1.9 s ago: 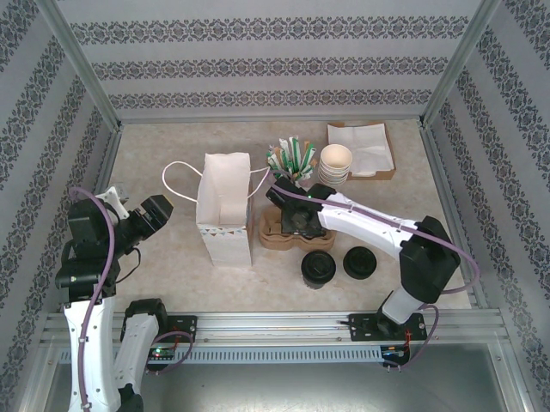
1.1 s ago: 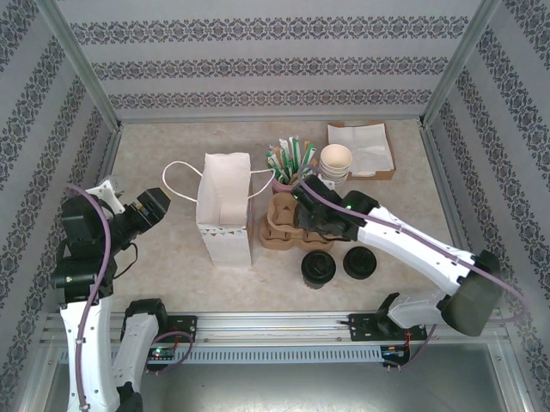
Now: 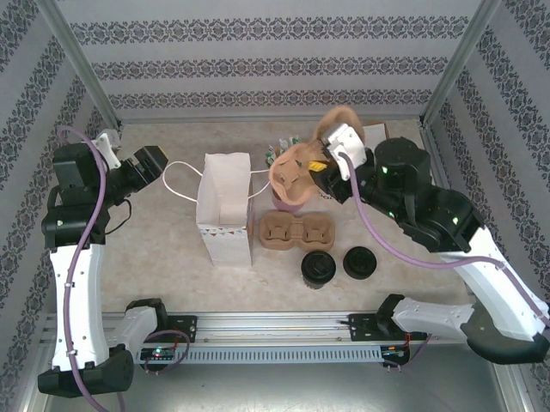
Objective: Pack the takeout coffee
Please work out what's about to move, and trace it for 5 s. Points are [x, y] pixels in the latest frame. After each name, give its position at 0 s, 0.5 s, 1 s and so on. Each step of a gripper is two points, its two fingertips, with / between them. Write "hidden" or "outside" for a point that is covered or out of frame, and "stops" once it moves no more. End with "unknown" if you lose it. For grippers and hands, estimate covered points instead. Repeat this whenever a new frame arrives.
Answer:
brown pulp cup carrier: [315, 155] [281, 167] [247, 178] [227, 184] [227, 183] [226, 180] [224, 171] [223, 168] [228, 177] [229, 187] [230, 193]
robot's left gripper: [144, 167]/[164, 154] [156, 178]/[173, 166] [155, 181]/[171, 172] [164, 182]/[176, 175] [167, 183]/[178, 177] [169, 185]/[179, 179] [170, 186]/[180, 180] [170, 186]/[181, 179] stops
robot's right gripper: [311, 164]/[324, 151] [237, 171]/[242, 155] [223, 185]/[226, 171] [228, 188]/[231, 175] [228, 191]/[230, 177] [227, 185]/[229, 171] [226, 176]/[229, 162] [225, 173]/[228, 159] [231, 179]/[233, 166] [233, 192]/[234, 179] [232, 202]/[232, 189]

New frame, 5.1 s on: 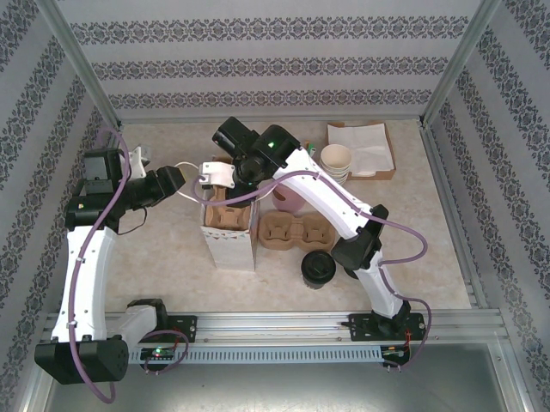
brown pulp cup carrier: [230, 194] [231, 195] [232, 199] [232, 201] [234, 204] [236, 220] [237, 228] stops
robot's right gripper: [232, 202]/[233, 189] [234, 203]/[235, 191] [233, 207]/[235, 196] [235, 209]/[238, 198] [235, 210]/[239, 196] [235, 211]/[239, 196] [232, 207]/[236, 192] [232, 206]/[235, 193] [232, 206]/[235, 193] [228, 188]/[234, 170] [251, 150]/[266, 133]

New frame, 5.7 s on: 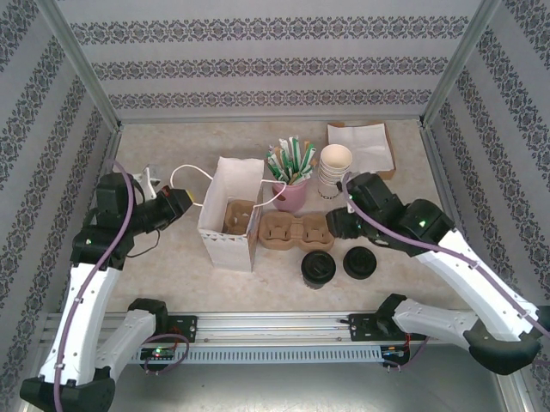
white paper bag with handles: [231, 213] [227, 215] [219, 217] [217, 216] [217, 216] [217, 216] [217, 216] [218, 216] [228, 215] [237, 214] [240, 217]
brown pulp cup carrier: [237, 228] [233, 230] [226, 232] [224, 232] [224, 232] [224, 232] [224, 232] [226, 232] [232, 230] [238, 229] [243, 233]
brown pulp cup carrier: [297, 231] [297, 231] [297, 231] [297, 231] [297, 231] [297, 231] [297, 231] [297, 231] [298, 230] [300, 229] [308, 226]
coffee cup with black lid: [318, 269] [318, 269] [318, 269] [318, 269] [316, 270] [315, 269] [315, 263] [317, 246] [314, 216] [312, 187] [288, 178]
robot's left gripper: [193, 198]/[194, 197] [188, 202]/[189, 202] [182, 207]/[185, 200] [168, 204]/[185, 188] [134, 201]/[155, 186] [116, 192]/[131, 175] [149, 230]/[153, 216] [187, 261]/[192, 249] [202, 267]/[208, 257] [222, 263]/[227, 254] [236, 266]/[242, 259]
robot's right gripper: [332, 219]/[349, 214] [319, 251]/[339, 244] [309, 268]/[334, 256] [305, 266]/[332, 256] [305, 267]/[328, 258] [304, 270]/[328, 260] [307, 269]/[329, 260] [310, 246]/[333, 239] [311, 222]/[335, 215] [308, 190]/[333, 180] [284, 182]/[307, 168]

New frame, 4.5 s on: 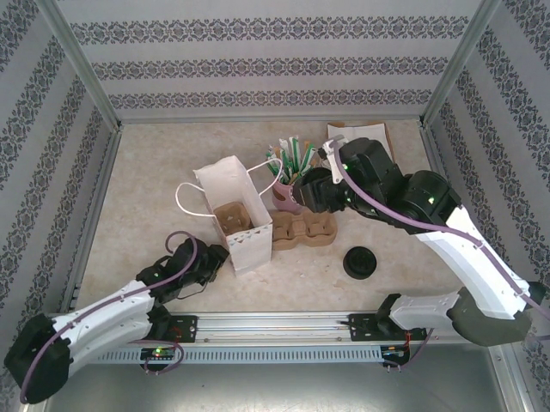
white paper bag with handles: [237, 214] [240, 217] [239, 217] [240, 217] [240, 217] [241, 217] [241, 217] [245, 222] [251, 229] stops
brown pulp cup carrier: [238, 229] [243, 233] [242, 233] [242, 233] [243, 233] [243, 233] [243, 233] [247, 237] [253, 243] stops
coffee cup with black lid: [312, 187] [288, 178] [269, 179] [274, 179] [278, 178] [271, 185] [261, 195] [259, 203] [259, 215] [256, 222] [253, 224]
robot's left gripper: [222, 263]/[227, 254] [236, 266]/[241, 259] [201, 249]/[207, 244] [149, 230]/[156, 222] [186, 192]/[190, 185] [205, 194]/[209, 188] [207, 204]/[211, 199] [212, 212]/[216, 207] [216, 223]/[220, 218] [211, 228]/[217, 223] [204, 221]/[211, 214]
robot's right gripper: [308, 190]/[333, 179] [283, 182]/[307, 168] [264, 184]/[288, 169] [296, 175]/[323, 160] [285, 180]/[310, 165] [259, 191]/[283, 173] [246, 201]/[267, 183] [249, 204]/[268, 186] [251, 217]/[267, 199] [250, 220]/[266, 202] [245, 226]/[261, 208]

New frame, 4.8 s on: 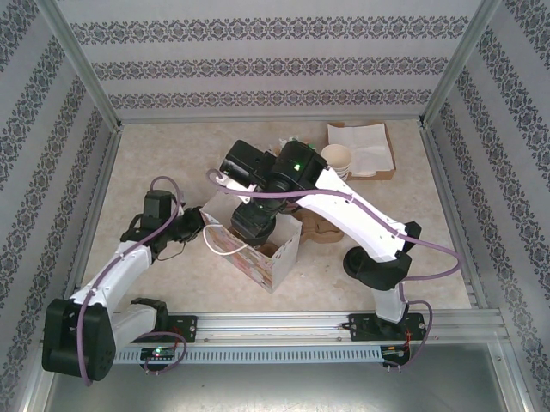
coffee cup with black lid: [253, 225] [254, 225] [259, 232] [262, 237] [262, 240] [262, 241] [262, 242] [263, 243] [263, 245] stops
robot's left gripper: [207, 223]/[214, 217] [198, 217]/[209, 207] [186, 201]/[205, 189] [182, 188]/[203, 177] [184, 187]/[205, 176] [187, 182]/[207, 173] [190, 184]/[210, 176] [194, 186]/[213, 178] [196, 187]/[215, 179] [198, 190]/[217, 182] [199, 191]/[217, 183]
robot's right gripper: [246, 226]/[261, 207] [247, 228]/[264, 210] [259, 238]/[276, 221] [256, 243]/[272, 227] [257, 246]/[273, 230] [255, 248]/[271, 233] [256, 250]/[271, 234] [256, 251]/[272, 235] stops

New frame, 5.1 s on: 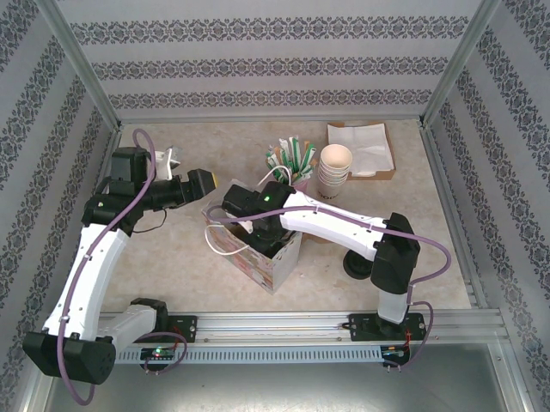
robot's left gripper: [200, 191]/[217, 183] [201, 196]/[220, 190] [200, 201]/[222, 196] stops

